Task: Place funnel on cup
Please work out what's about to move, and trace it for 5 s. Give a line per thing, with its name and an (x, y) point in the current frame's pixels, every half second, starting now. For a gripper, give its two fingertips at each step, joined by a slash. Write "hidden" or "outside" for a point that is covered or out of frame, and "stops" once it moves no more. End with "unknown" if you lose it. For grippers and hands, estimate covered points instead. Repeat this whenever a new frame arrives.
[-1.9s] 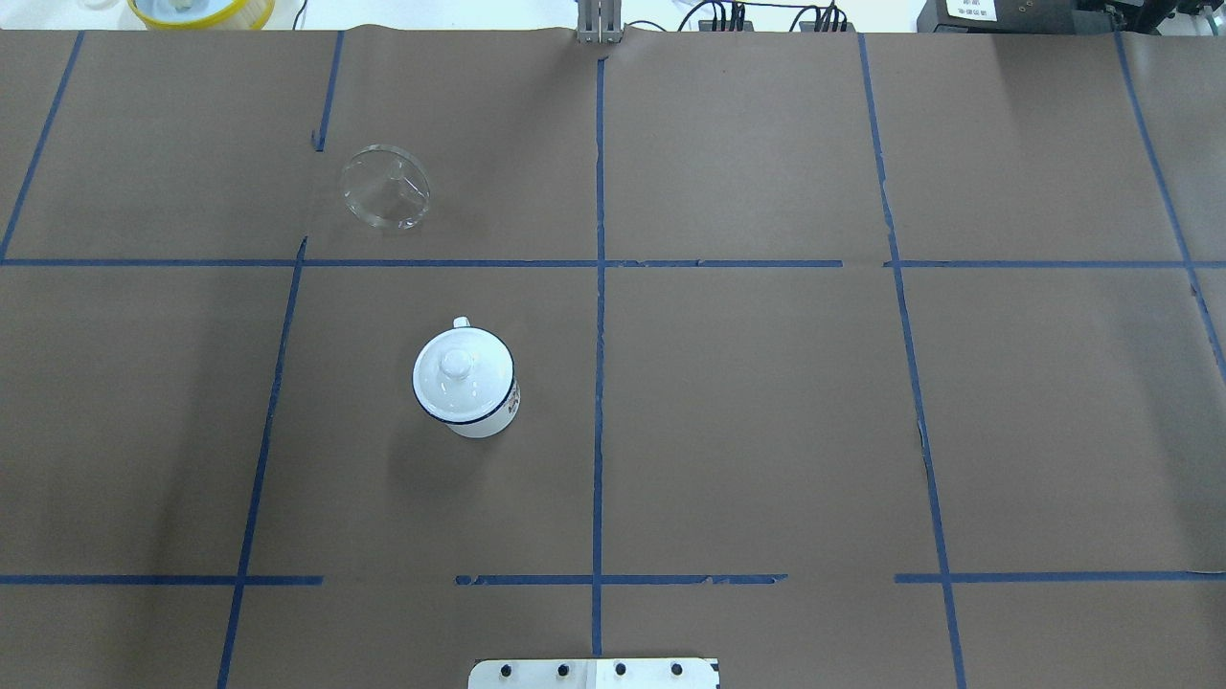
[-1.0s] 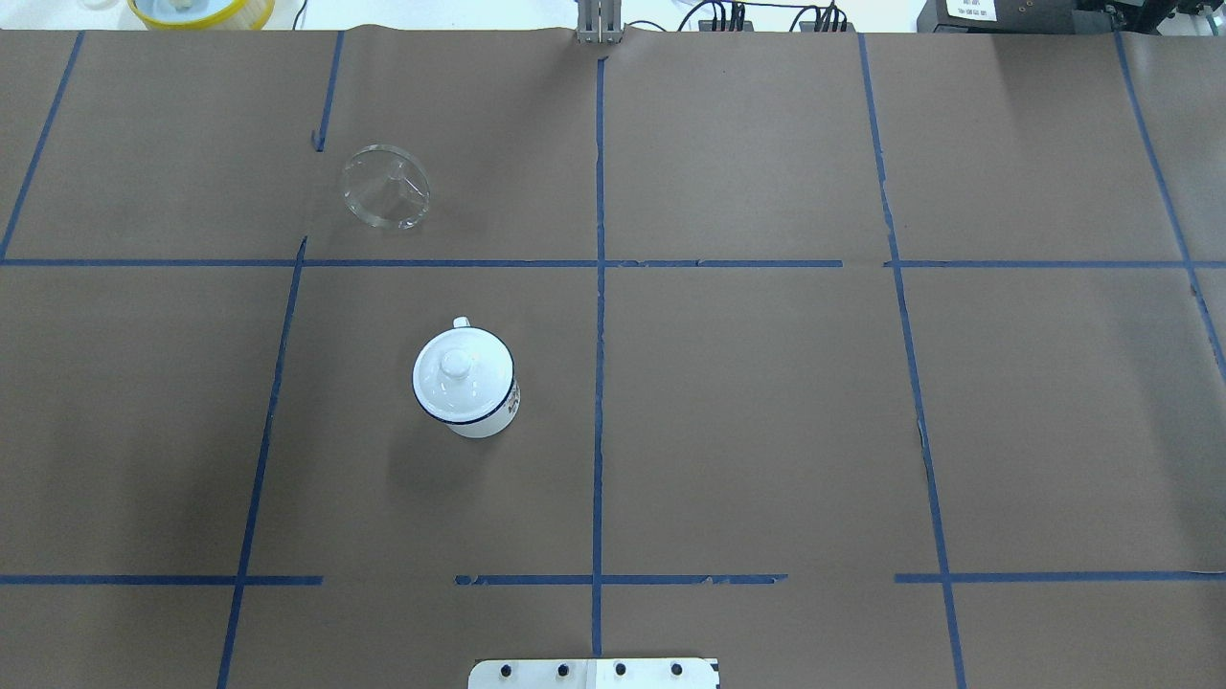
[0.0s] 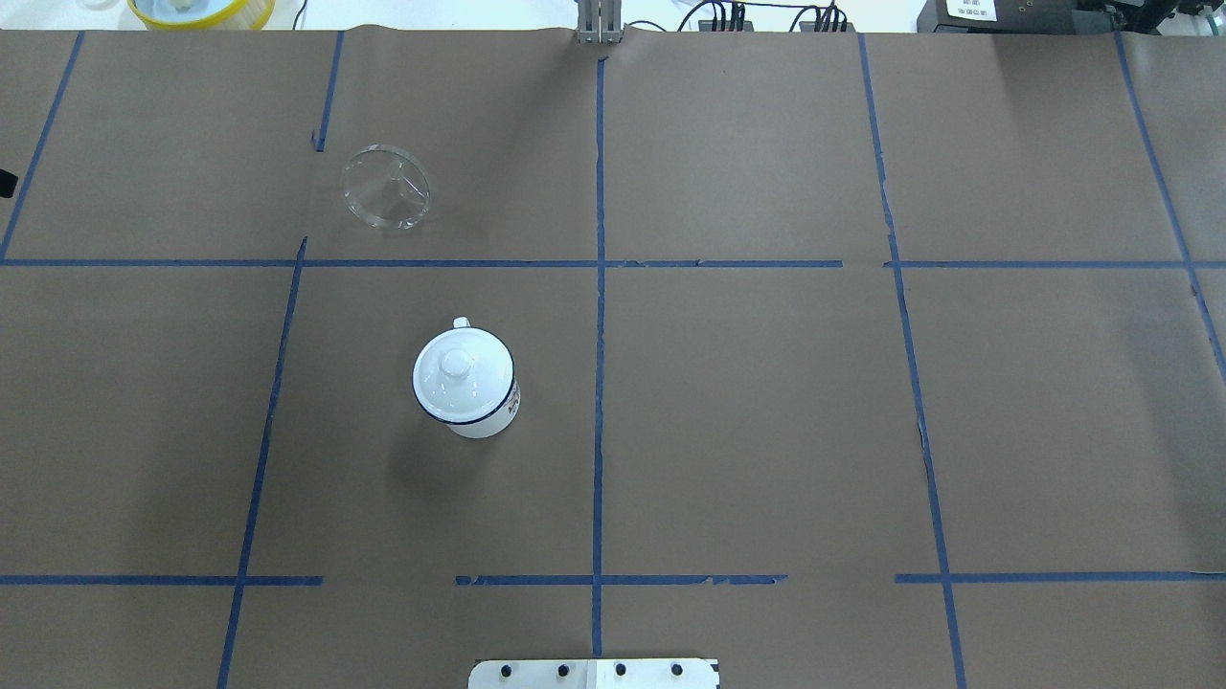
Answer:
white round lid with knob: (462, 373) (462, 373) (462, 373) (462, 373) (462, 373) (462, 373) (458, 373) (451, 371) (445, 369) (364, 353) (323, 356)
robot's left gripper: outside/(10, 189) (82, 196)/(165, 210) (216, 229)/(304, 240) (299, 282)/(386, 286) (375, 333)/(460, 328) (404, 359)/(481, 353) (414, 361)/(479, 356) (436, 361)/(468, 359) (421, 351)/(453, 348) (336, 325)/(369, 323) (292, 346)/(322, 344)

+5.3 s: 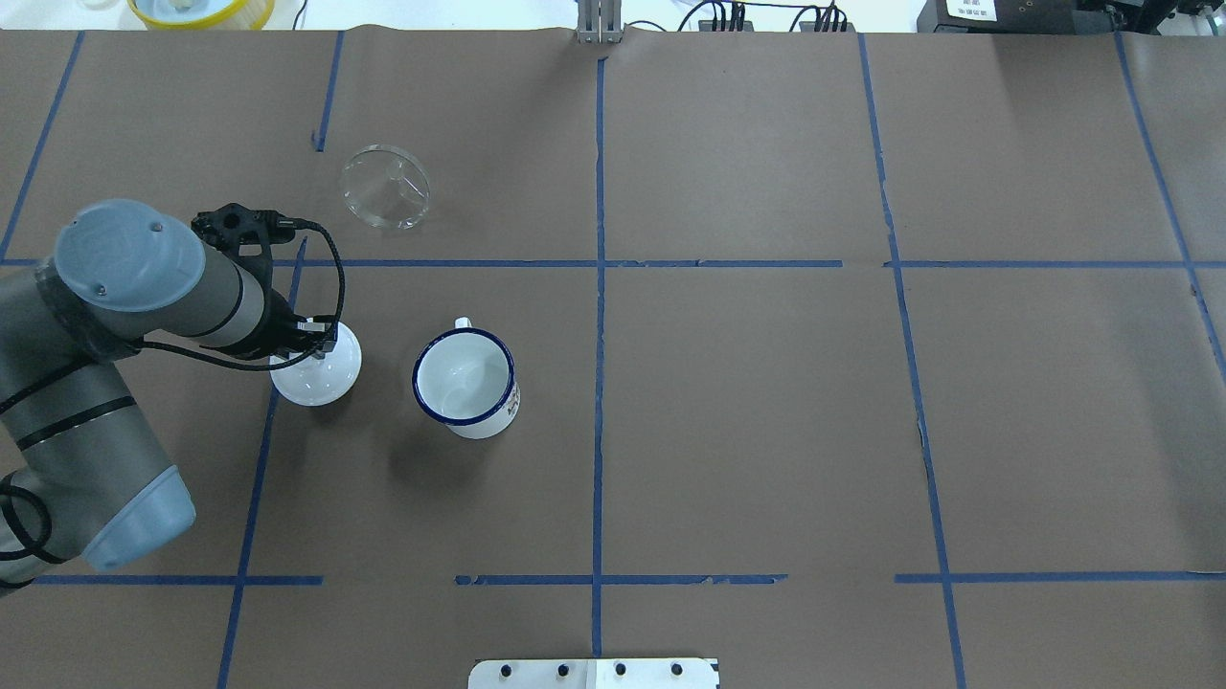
clear funnel: (387, 188) (387, 188) (387, 188) (387, 188) (387, 188) (386, 187) (366, 176) (346, 164) (345, 214) (376, 315) (454, 378)
robot's left gripper: (292, 352)/(321, 351) (282, 353)/(334, 352) (274, 306)/(350, 300) (332, 244)/(392, 201) (379, 201)/(409, 139) (383, 195)/(405, 135) (396, 151)/(399, 142) (377, 107)/(380, 99) (343, 145)/(351, 139) (424, 305)/(434, 302) (473, 368)/(482, 366)

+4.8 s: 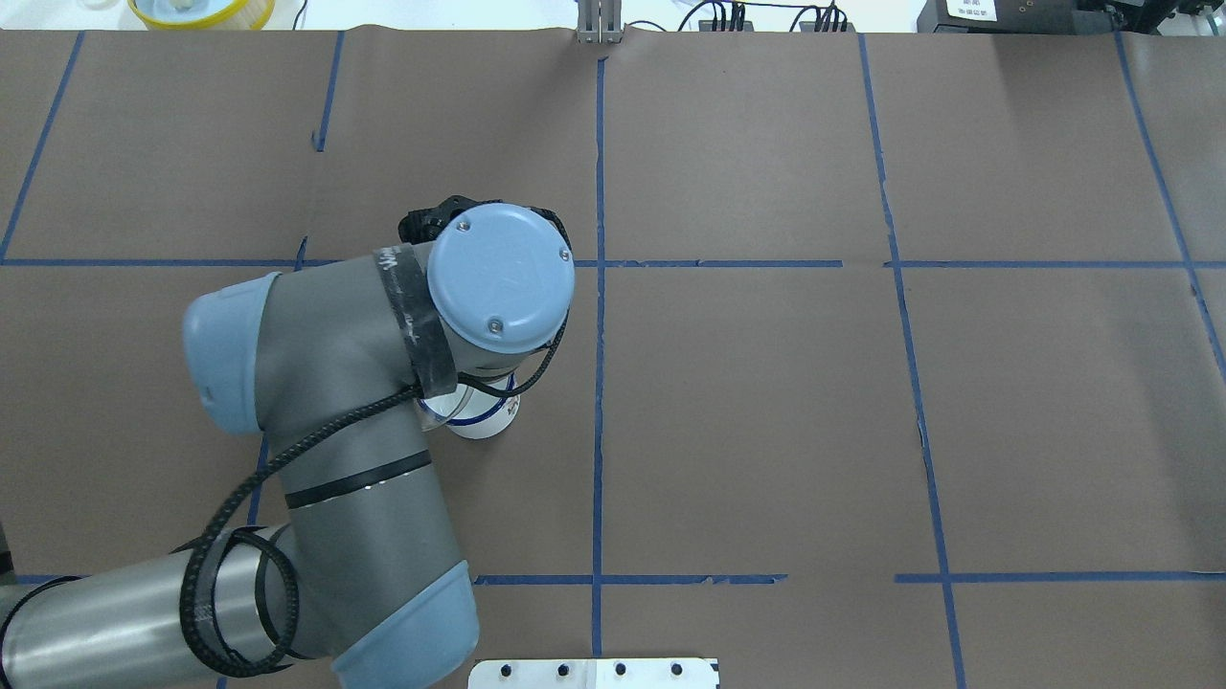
robot's left gripper: (464, 363)/(474, 361) (477, 366)/(486, 364) (477, 363)/(487, 362) (455, 365)/(513, 358) (427, 338)/(517, 328) (298, 234)/(394, 232) (105, 156)/(196, 168) outside outside outside outside

